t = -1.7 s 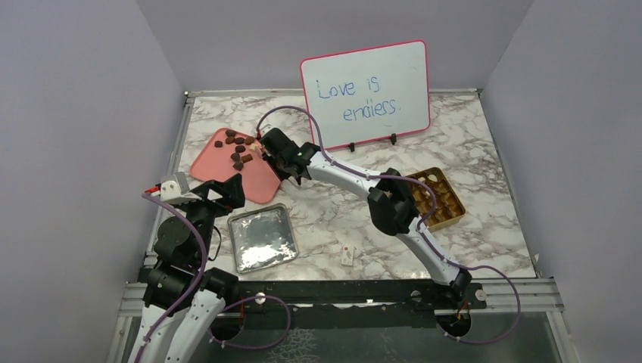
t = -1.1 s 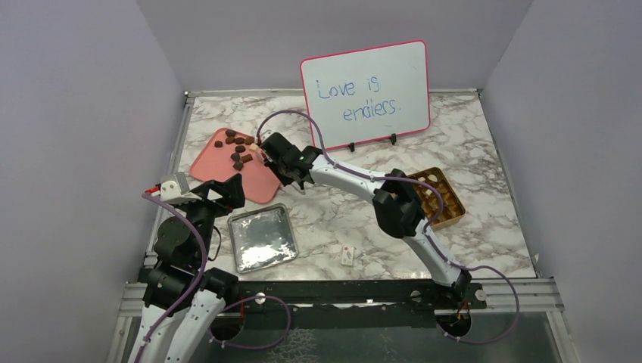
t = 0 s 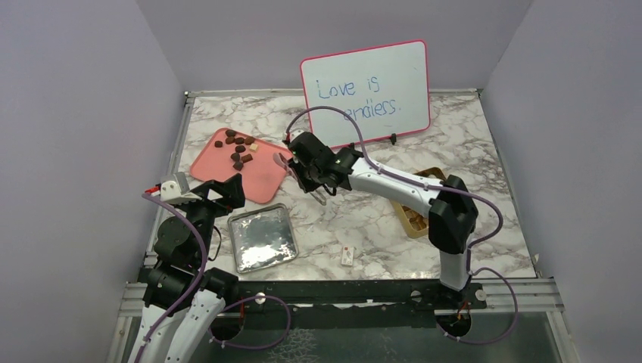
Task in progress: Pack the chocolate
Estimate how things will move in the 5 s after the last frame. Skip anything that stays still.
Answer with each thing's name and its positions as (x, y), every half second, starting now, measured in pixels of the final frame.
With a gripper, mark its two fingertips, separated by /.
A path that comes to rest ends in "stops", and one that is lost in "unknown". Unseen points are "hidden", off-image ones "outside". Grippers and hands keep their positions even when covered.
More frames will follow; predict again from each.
pink-tipped tongs: (300, 180) (336, 187) (371, 195) (400, 200) (413, 201) (415, 200) (417, 200) (414, 188) (386, 165) (347, 157) (317, 162)
white chocolate piece: (279, 159) hidden hidden hidden hidden hidden (403, 202) (403, 202) (403, 202) (403, 202) hidden
robot's right gripper: (301, 185)/(305, 183) (331, 185)/(336, 184) (372, 197)/(378, 199) (405, 197)/(411, 200) (420, 201)/(425, 204) (421, 200)/(427, 204) (421, 199)/(428, 204) (415, 190)/(422, 193) (383, 167)/(392, 168) (347, 165)/(355, 161) (299, 166)/(306, 161)

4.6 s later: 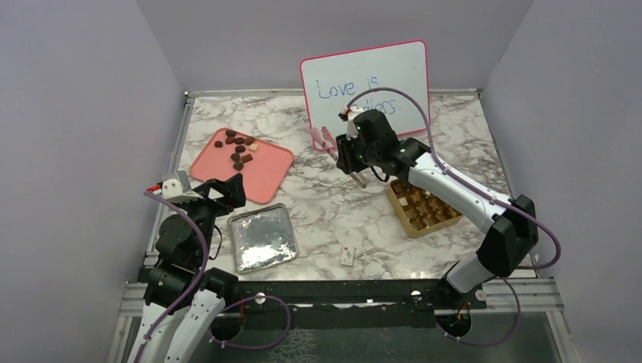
pink-tipped tongs: (338, 156) (311, 164) (284, 171) (261, 177) (260, 175) (262, 175) (269, 180) (289, 184) (320, 190) (357, 203) (381, 217)
dark square chocolate: (238, 165) (238, 165) (238, 165) (238, 165) (238, 165) (241, 164) (246, 165) (267, 165) hidden hidden hidden
robot's left gripper: (209, 181)/(239, 173) (202, 183)/(231, 173) stops
robot's right gripper: (338, 165)/(346, 161) (287, 168)/(294, 162) (266, 190)/(273, 183) (263, 187)/(270, 179) (261, 186)/(268, 178) (264, 185)/(268, 180) (272, 188)/(275, 183) (290, 191)/(294, 187) (320, 197)/(326, 195) (356, 206)/(362, 208) (376, 218)/(382, 222)

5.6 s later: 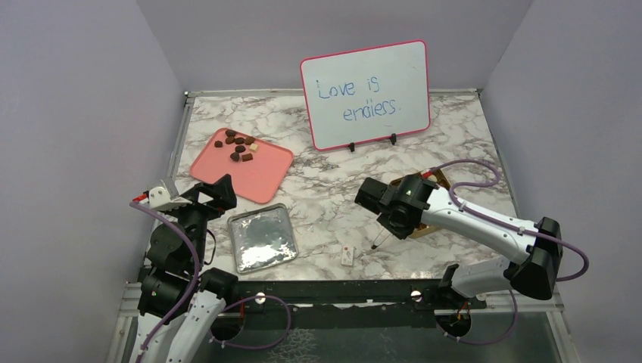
pink-tipped tongs: (395, 226) (395, 225) (390, 215) (368, 202) (335, 193) (315, 187) (291, 175) (269, 168) (273, 167) (269, 165) (264, 168)
robot's left gripper: (198, 185)/(228, 174) (199, 185)/(228, 174) (200, 184)/(230, 174) (212, 182)/(240, 173) (260, 169)/(284, 161) (259, 173)/(284, 164) (233, 167)/(261, 156) (203, 175)/(231, 164) (205, 184)/(233, 172) stops
robot's right gripper: (388, 224)/(395, 229) (388, 223)/(397, 231) (390, 217)/(399, 223) (366, 205)/(376, 203) (332, 203)/(339, 196) (318, 194)/(324, 185) (295, 182)/(300, 174) (268, 173)/(274, 165) (271, 172)/(278, 165) (266, 171)/(273, 164) (264, 176)/(269, 169)

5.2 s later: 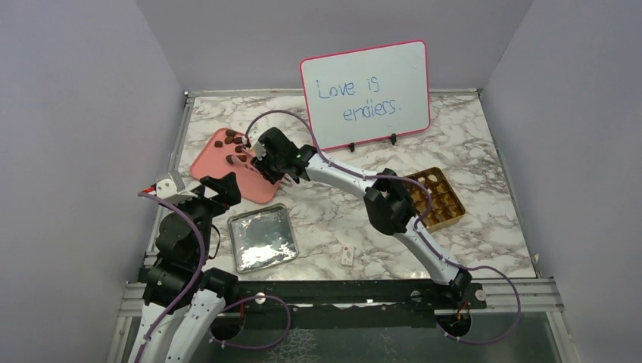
pink-tipped tongs: (262, 168) (263, 169) (265, 171) (275, 175) (284, 178) (283, 178) (258, 186) (251, 188) (248, 188) (247, 188) (250, 192)
brown rectangular chocolate: (243, 158) (243, 159) (244, 160) (244, 168) (239, 176) hidden (228, 178) stops
robot's left gripper: (203, 184)/(231, 172) (203, 184)/(231, 172) (203, 184)/(231, 172) (202, 184)/(231, 172) (202, 184)/(231, 172) (202, 184)/(231, 172) (184, 176)/(212, 164) stops
robot's right gripper: (264, 178)/(270, 171) (266, 178)/(270, 172) (269, 179)/(271, 175) (279, 185)/(281, 181) (287, 186)/(289, 183) (285, 187)/(291, 182) (261, 197)/(267, 190) (254, 196)/(261, 189) (250, 198)/(256, 191) (247, 197)/(254, 189) (253, 204)/(257, 199)

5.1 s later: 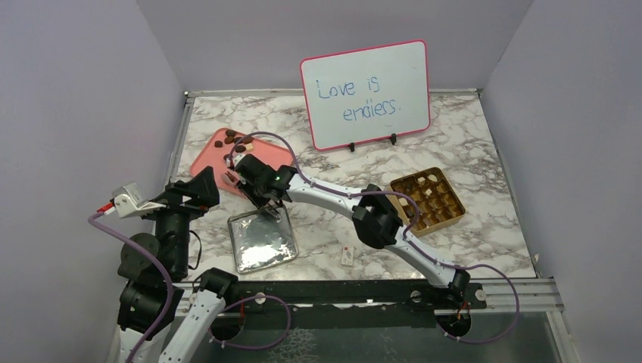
pink-tipped tongs: (251, 194) (256, 194) (265, 196) (283, 194) (324, 200) (372, 213) (404, 222) (417, 221) (419, 222) (410, 210) (370, 200)
brown rectangular chocolate: (230, 178) (234, 179) (243, 180) (262, 176) hidden hidden hidden hidden hidden hidden hidden
robot's left gripper: (182, 179)/(209, 166) (184, 181)/(211, 168) (191, 187)/(220, 173) (191, 187)/(220, 174) (201, 187)/(230, 175) (201, 187)/(231, 176) (201, 187)/(231, 176) (201, 187)/(231, 176) (201, 187)/(231, 176) (206, 186)/(236, 175) (227, 182)/(256, 174)
robot's right gripper: (253, 203)/(258, 199) (260, 205)/(263, 201) (268, 205)/(272, 202) (286, 204)/(289, 200) (322, 204)/(326, 201) (376, 220)/(382, 221) (400, 227)/(408, 229) (415, 224)/(422, 227) (413, 227)/(423, 231) (408, 216)/(418, 218) (363, 205)/(372, 201)

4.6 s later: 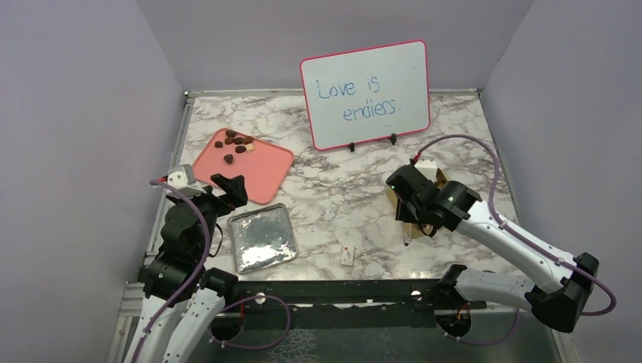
pink-tipped tongs: (408, 207) (360, 198) (336, 197) (333, 198) (333, 194) (329, 188) (322, 185) (304, 178) (280, 163) (261, 167) (253, 168)
robot's left gripper: (212, 185)/(241, 176) (225, 182)/(254, 174) (227, 184)/(256, 176) (248, 189)/(276, 182) (263, 187)/(288, 181) (276, 170)/(298, 164) (267, 176)/(290, 170) (230, 155)/(260, 145) (209, 163)/(239, 152) (189, 165)/(218, 154) (190, 165)/(218, 154)
robot's right gripper: (400, 212)/(410, 212) (357, 205)/(365, 201) (336, 207)/(345, 200) (334, 209)/(346, 199) (336, 206)/(342, 200) (326, 194)/(332, 187) (325, 194)/(330, 187) (307, 185)/(312, 178) (279, 169)/(285, 163) (259, 175)/(265, 168) (252, 176)/(258, 168)

